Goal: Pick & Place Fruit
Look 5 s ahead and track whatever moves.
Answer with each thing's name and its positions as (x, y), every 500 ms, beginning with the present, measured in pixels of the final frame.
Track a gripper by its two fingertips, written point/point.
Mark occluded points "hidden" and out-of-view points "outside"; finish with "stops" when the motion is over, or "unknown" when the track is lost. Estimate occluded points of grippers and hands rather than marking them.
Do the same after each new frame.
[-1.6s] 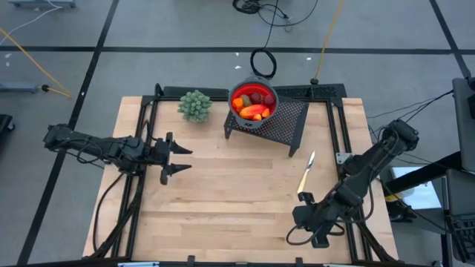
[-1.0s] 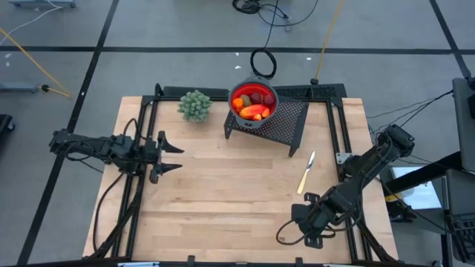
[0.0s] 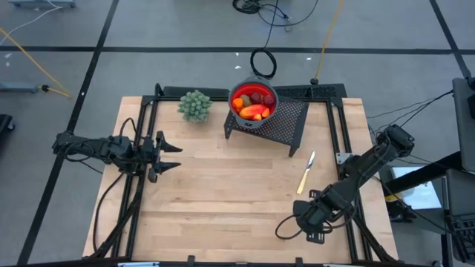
small red-yellow fruit: hidden hidden hidden hidden hidden hidden hidden hidden (289, 219) (282, 202) (289, 201)
robot's right gripper: (310, 227)/(310, 220) (309, 229)/(310, 216) (309, 226)/(310, 214) (307, 225)/(309, 215) (307, 224)/(308, 215) (306, 223)/(306, 214) (306, 222)/(307, 214) (306, 222)/(306, 216) (290, 224)/(289, 218) (282, 207)/(279, 200) (290, 206)/(285, 198)

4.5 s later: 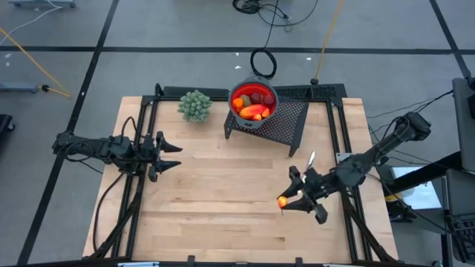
small red-yellow fruit: (282, 202) (289, 201) (280, 171) (272, 142) (271, 120) (272, 102) (262, 99) (259, 103) (260, 105) stops
robot's right gripper: (282, 207)/(279, 200) (290, 206)/(285, 198) (280, 172)/(278, 167) (269, 145)/(270, 140) (265, 122)/(268, 118) (270, 105)/(273, 100) (260, 101)/(263, 96) (257, 105)/(260, 99) (258, 107)/(261, 102) (257, 107)/(262, 99) (268, 115)/(270, 110)

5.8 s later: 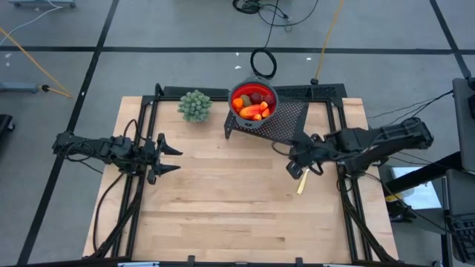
robot's right gripper: (289, 157)/(289, 157) (308, 164)/(308, 164) (313, 178)/(313, 178) (316, 181)/(316, 181) (315, 181)/(315, 181) (310, 178)/(315, 178) (299, 181)/(310, 183) (298, 180)/(307, 183) (301, 182)/(307, 183) stops

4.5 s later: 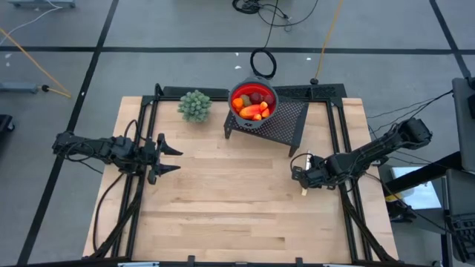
knife with cream handle: (307, 173) (307, 173) (308, 168) (312, 164) (311, 151) (310, 138) (310, 123) (308, 115) (303, 110) (294, 112) (291, 116)
robot's right gripper: (305, 183)/(308, 184) (304, 182)/(307, 183) (304, 177)/(307, 178) (309, 172)/(312, 173) (306, 159)/(309, 160) (305, 148)/(307, 149) (304, 134)/(304, 135) (303, 124)/(303, 124) (298, 119)/(298, 119) (290, 120)/(292, 120) (290, 124)/(292, 125)

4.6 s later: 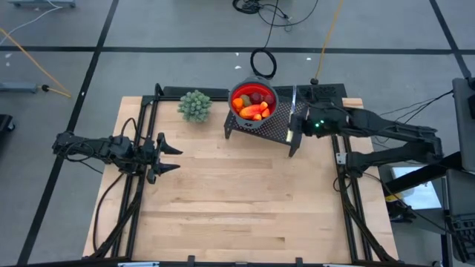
robot's right gripper: (289, 124)/(291, 124) (288, 125)/(291, 126) (287, 124)/(290, 125) (287, 125)/(290, 126) (287, 123)/(290, 124) (286, 124)/(288, 125) (282, 123)/(287, 125) (280, 122)/(286, 124) (280, 123)/(285, 125) (288, 120)/(290, 120) (298, 124)/(298, 124)

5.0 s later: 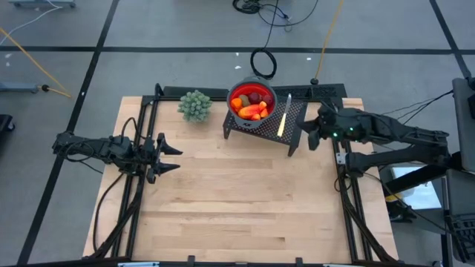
robot's right gripper: (298, 123)/(298, 123) (298, 141)/(298, 141) (307, 142)/(307, 142) (312, 143)/(312, 143) (301, 149)/(301, 149) stops

